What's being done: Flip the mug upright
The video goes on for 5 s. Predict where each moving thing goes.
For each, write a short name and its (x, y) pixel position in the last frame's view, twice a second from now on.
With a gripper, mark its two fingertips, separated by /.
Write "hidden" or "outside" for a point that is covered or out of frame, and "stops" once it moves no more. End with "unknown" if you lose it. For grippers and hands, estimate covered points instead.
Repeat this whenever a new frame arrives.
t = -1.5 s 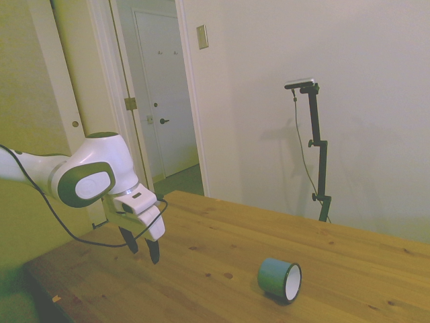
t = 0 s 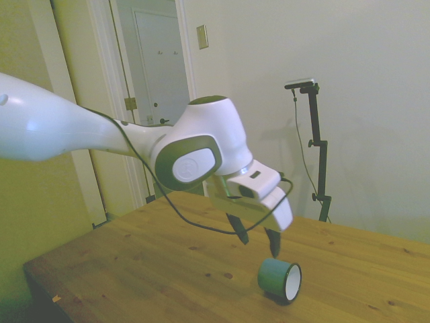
green enamel mug: (279, 280) (279, 280) (279, 280) (279, 280) (279, 280) (279, 280) (277, 279) (272, 277) (263, 273) (256, 266) (255, 257)
gripper: (273, 253)/(246, 241) (304, 258)/(272, 244) (306, 273)/(275, 254) (294, 270)/(266, 249) (292, 279)/(267, 254) (278, 274)/(258, 250) (267, 274)/(248, 250) (262, 272)/(244, 249) (256, 266)/(245, 253) (249, 256)/(247, 254) (246, 237)/(246, 237)

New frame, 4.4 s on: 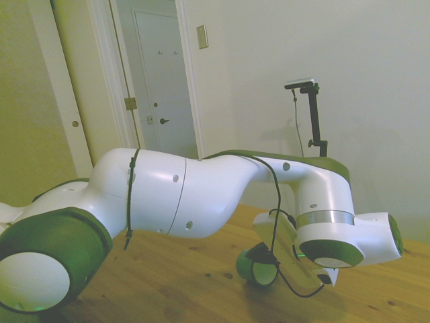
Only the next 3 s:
green enamel mug: (257, 268) (255, 260) (252, 245) (255, 256) (256, 261) stops
gripper: (250, 259)/(247, 254) (248, 242)/(248, 242) (239, 236)/(239, 236) (238, 253)/(238, 253) (242, 254)/(242, 254) (242, 254)/(242, 254) (252, 253)/(244, 251)

